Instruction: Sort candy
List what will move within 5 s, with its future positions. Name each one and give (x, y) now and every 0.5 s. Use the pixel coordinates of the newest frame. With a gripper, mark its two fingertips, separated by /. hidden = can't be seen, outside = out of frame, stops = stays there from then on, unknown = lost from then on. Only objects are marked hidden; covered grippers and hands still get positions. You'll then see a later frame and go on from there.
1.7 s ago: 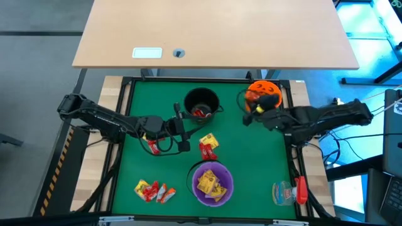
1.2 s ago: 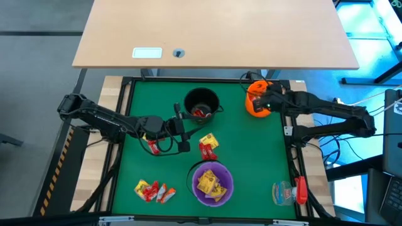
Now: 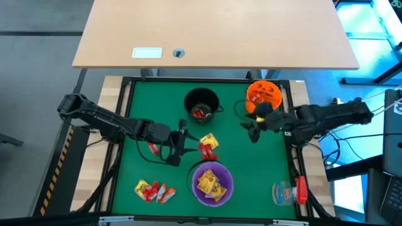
red candy bar: (204, 151) (204, 151) (204, 151) (204, 151) (205, 153) (205, 149) (200, 129) (200, 107) (204, 100) stops
robot's left gripper: (199, 142)/(197, 150) (198, 146)/(196, 153) (202, 142)/(200, 151) (201, 142)/(199, 150) (205, 146)/(203, 152) (201, 145)/(201, 145) (196, 126)/(196, 126) (194, 104)/(194, 104) (198, 97)/(198, 97) stops
robot's right gripper: (240, 123)/(246, 116) (227, 139)/(232, 131) (221, 137)/(226, 129) (219, 138)/(224, 129) (211, 143)/(215, 134) (211, 147)/(214, 138) (211, 148)/(214, 138) (207, 145)/(210, 135) stops

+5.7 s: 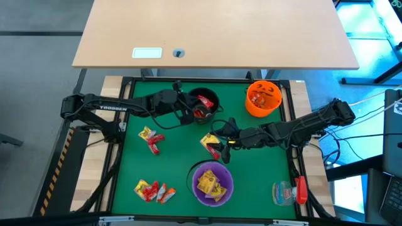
red candy bar: (205, 101) (199, 108) stops
robot's left gripper: (198, 98)/(198, 98) (196, 97)/(197, 100) (188, 93)/(190, 100) (190, 101)/(193, 107) (198, 102)/(200, 109) (200, 101)/(201, 109) (190, 105)/(191, 112) (178, 122)/(179, 128) (181, 116)/(182, 123) (172, 125)/(173, 130) (162, 130)/(164, 135)
robot's right gripper: (207, 144)/(210, 134) (207, 144)/(210, 134) (207, 145)/(210, 135) (210, 146)/(213, 136) (210, 146)/(213, 137) (213, 146)/(217, 137) (225, 140)/(230, 130) (228, 144)/(232, 135) stops

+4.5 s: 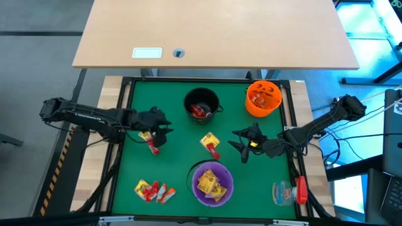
red candy bar: (156, 139) (156, 139) (156, 139) hidden hidden (190, 110) (203, 103) (204, 106) stops
robot's left gripper: (172, 125)/(173, 130) (162, 130)/(164, 135) (159, 133)/(161, 141) (157, 135)/(159, 142) (167, 135)/(167, 136) (193, 107)/(193, 108) (201, 101)/(202, 105) (182, 114)/(182, 123) (157, 144)/(154, 154) (156, 146)/(153, 157) (159, 148)/(157, 155)

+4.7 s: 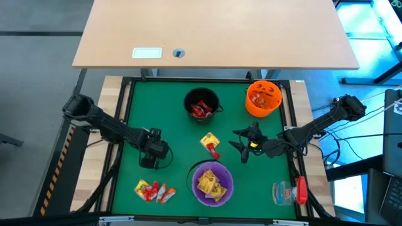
yellow candy packet: hidden hidden (146, 135) (146, 135) (146, 135) (146, 135) hidden hidden hidden (195, 144) (200, 159)
robot's left gripper: (158, 145)/(156, 155) (162, 149)/(161, 151) (186, 125)/(185, 127) (202, 101)/(202, 103) (196, 100)/(196, 109) (166, 114)/(167, 123) (144, 132)/(146, 139) (145, 133)/(148, 140) (149, 133)/(150, 136) (179, 139)/(179, 139) (201, 173)/(201, 173)

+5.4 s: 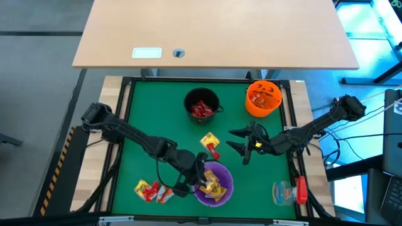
robot's left gripper: (207, 185)/(206, 187) (211, 173)/(205, 182) (213, 148)/(209, 158) (214, 136)/(211, 146) (213, 129)/(210, 139) (205, 119)/(204, 128) (191, 115)/(191, 124) (187, 121)/(187, 129) (179, 123)/(179, 131) (177, 129)/(177, 137) (178, 129)/(177, 138)
robot's right gripper: (226, 142)/(228, 132) (226, 141)/(229, 132) (226, 142)/(229, 132) (226, 143)/(230, 134) (227, 142)/(230, 134) (225, 145)/(228, 136) (224, 145)/(227, 136) (213, 144)/(217, 135) (208, 147)/(212, 138) (208, 145)/(211, 140) (209, 141)/(209, 141)

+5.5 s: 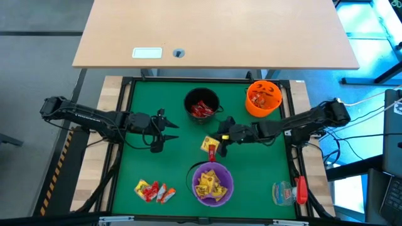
yellow candy packet: (210, 145) (209, 145) (208, 146) (208, 146) (208, 146) (208, 146) (208, 146) (207, 147) (206, 145) (205, 141) (204, 137)
red candy bar: (212, 153) (210, 154) (209, 155) (208, 155) (207, 154) (206, 154) (205, 154) (204, 154) (203, 154) (201, 153) (199, 151)
robot's right gripper: (210, 135)/(210, 135) (213, 151)/(216, 143) (217, 152)/(220, 144) (217, 151)/(218, 149) (217, 146)/(218, 146) (217, 136)/(217, 136) (215, 150)/(217, 143) (215, 154)/(219, 145) (216, 150)/(216, 150) (215, 145)/(215, 145) (213, 139)/(213, 139)

